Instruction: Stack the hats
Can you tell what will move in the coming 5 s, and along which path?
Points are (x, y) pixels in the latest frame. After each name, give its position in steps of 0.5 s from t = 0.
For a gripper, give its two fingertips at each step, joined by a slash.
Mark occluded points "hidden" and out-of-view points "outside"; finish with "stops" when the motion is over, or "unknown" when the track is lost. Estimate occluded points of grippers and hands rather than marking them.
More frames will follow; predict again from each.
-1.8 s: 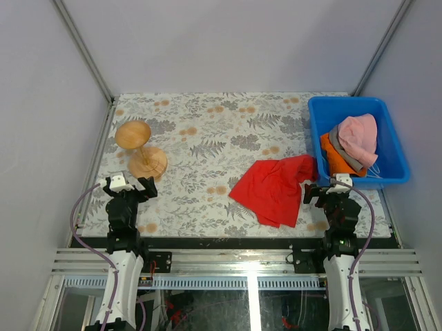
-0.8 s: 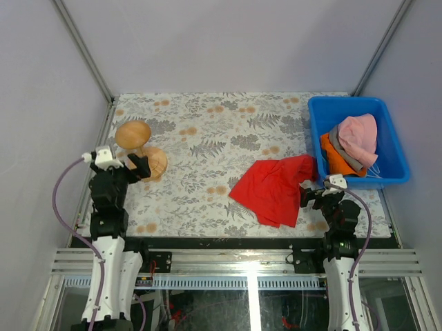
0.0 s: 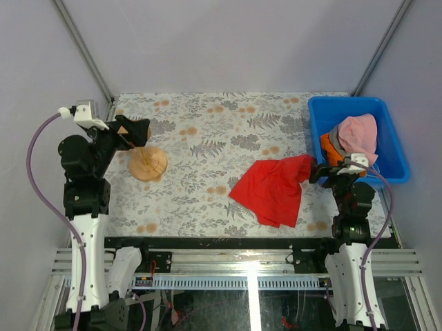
red hat: (273, 189) (273, 189) (273, 189) (273, 189) (270, 176) (269, 153) (269, 146) (269, 145) (268, 133) (269, 118) (271, 114)
robot's left gripper: (125, 120)/(150, 119) (133, 93)/(153, 83) (139, 79)/(159, 67) (153, 85)/(171, 73) (152, 104)/(171, 92) (153, 114)/(172, 103) (152, 121)/(171, 110) (157, 123)/(175, 112) (157, 125)/(175, 115) (155, 136)/(174, 126) (152, 139)/(172, 129)
robot's right gripper: (312, 161)/(337, 161) (312, 131)/(333, 135) (269, 155)/(287, 160) (265, 183)/(286, 186) (262, 173)/(282, 173) (256, 135)/(276, 133) (258, 116)/(278, 115) (261, 157)/(281, 159) (258, 146)/(278, 146) (259, 118)/(278, 121) (267, 96)/(286, 99)

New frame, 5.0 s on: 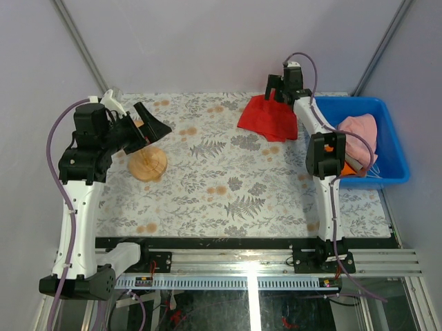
robot's left gripper: (152, 139)/(172, 129) (141, 131)/(162, 119) (125, 132)/(146, 118) (124, 142)/(145, 126) (130, 151)/(150, 134) (129, 148)/(150, 131) (117, 156)/(134, 136) (119, 151)/(133, 130) (116, 141)/(130, 119) (114, 137)/(128, 115) (104, 160)/(115, 136)
robot's right gripper: (267, 96)/(285, 98) (265, 129)/(284, 131) (261, 127)/(279, 129) (262, 111)/(280, 113) (276, 91)/(295, 95) (268, 97)/(287, 101) (268, 63)/(287, 70) (271, 67)/(260, 74) (271, 125)/(268, 123) (279, 151)/(285, 154) (270, 154)/(281, 161)

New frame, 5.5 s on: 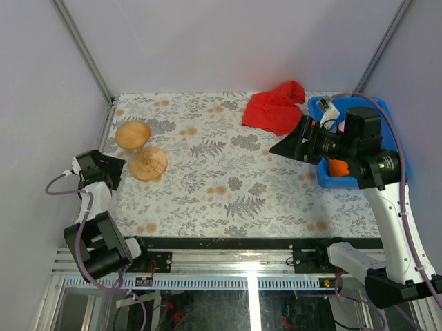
wooden hat stand: (141, 151) (143, 149) (147, 143) (147, 142) (157, 143) (176, 144) (188, 147) (198, 149) (209, 152) stops
robot's left gripper: (121, 176)/(124, 161) (141, 163)/(143, 155) (151, 158)/(153, 151) (134, 158)/(136, 151) (144, 145)/(145, 139) (168, 146)/(170, 142) (202, 146)/(204, 141) (214, 147)/(216, 143) (200, 151)/(205, 143) (188, 150)/(195, 143) (185, 156)/(191, 149)
robot's right gripper: (271, 149)/(285, 154) (270, 149)/(285, 154) (270, 150)/(285, 155) (271, 150)/(287, 155) (271, 150)/(287, 157) (293, 138)/(314, 146) (323, 143)/(346, 153) (332, 146)/(354, 156) (344, 129)/(361, 135) (341, 124)/(352, 128) (340, 129)/(344, 130)

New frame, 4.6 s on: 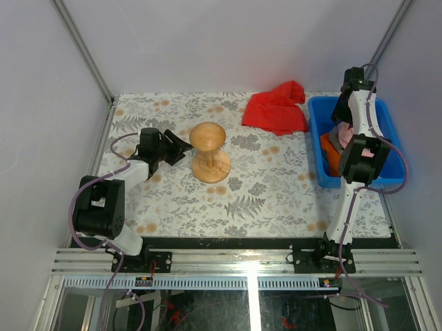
pink bucket hat: (358, 139) (359, 139) (351, 127) (302, 86) (273, 81) (272, 82) (272, 84) (272, 87) (272, 88) (271, 87) (273, 83)
robot's left gripper: (186, 154)/(192, 146) (184, 157)/(190, 150) (183, 149)/(187, 145) (184, 132)/(187, 127) (205, 115)/(207, 104) (247, 114)/(243, 99) (257, 98)/(250, 83) (256, 103)/(249, 90) (252, 103)/(245, 91) (249, 114)/(242, 103) (249, 112)/(242, 101)
robot's right gripper: (338, 125)/(348, 128) (342, 130)/(343, 130) (348, 117)/(348, 117) (324, 65)/(324, 65) (290, 45)/(290, 45) (283, 37)/(283, 37) (284, 40)/(284, 40) (283, 46)/(283, 46) (282, 50)/(282, 50) (284, 44)/(284, 44) (286, 38)/(286, 38)

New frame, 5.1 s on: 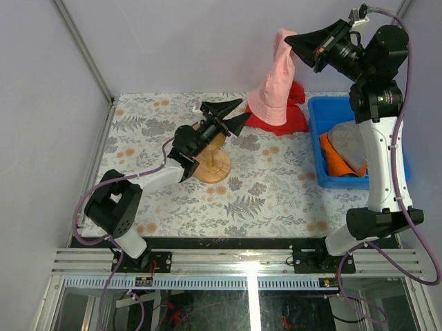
pink bucket hat: (273, 83) (266, 90) (254, 97) (238, 104) (219, 117) (203, 137) (203, 151) (207, 152) stops
robot's left gripper: (250, 111)/(242, 99) (254, 100)/(245, 89) (233, 94)/(233, 94) (211, 92)/(211, 92) (208, 104)/(208, 104) (181, 125)/(180, 125) (178, 156)/(178, 156) (182, 163)/(179, 155) (182, 166)/(179, 159) (167, 159)/(165, 150) (163, 157)/(164, 148)
robot's right gripper: (286, 38)/(286, 38) (280, 49)/(280, 49) (260, 58)/(260, 58) (249, 86)/(249, 86) (246, 99)/(246, 99) (220, 119)/(220, 119) (209, 128)/(218, 130) (249, 133)/(258, 139) (253, 129)/(262, 135) (321, 126)/(332, 134) (332, 123)/(343, 127)

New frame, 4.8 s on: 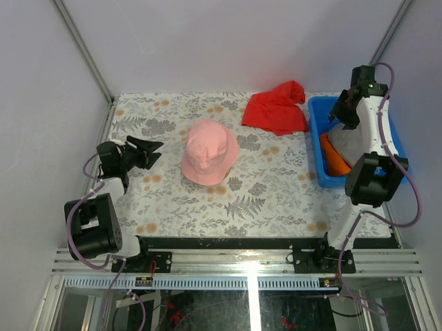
grey bucket hat: (351, 143) (351, 143) (351, 143) (353, 141) (345, 105) (326, 89) (307, 74) (297, 71) (296, 78) (296, 78) (301, 82)
robot's left gripper: (161, 151)/(162, 142) (163, 158)/(165, 148) (162, 157)/(163, 148) (160, 154)/(162, 145) (168, 135)/(167, 125) (211, 113)/(206, 101) (248, 105)/(238, 92) (260, 96)/(249, 83) (265, 91)/(253, 78) (259, 107)/(248, 94) (268, 100)/(257, 87)
robot's right gripper: (332, 122)/(343, 128) (331, 130)/(341, 133) (333, 135)/(334, 135) (340, 130)/(340, 130) (348, 91)/(348, 91) (319, 66)/(319, 66) (315, 34)/(315, 34) (312, 40)/(312, 40) (311, 46)/(311, 46) (311, 46)/(311, 46) (309, 49)/(309, 49)

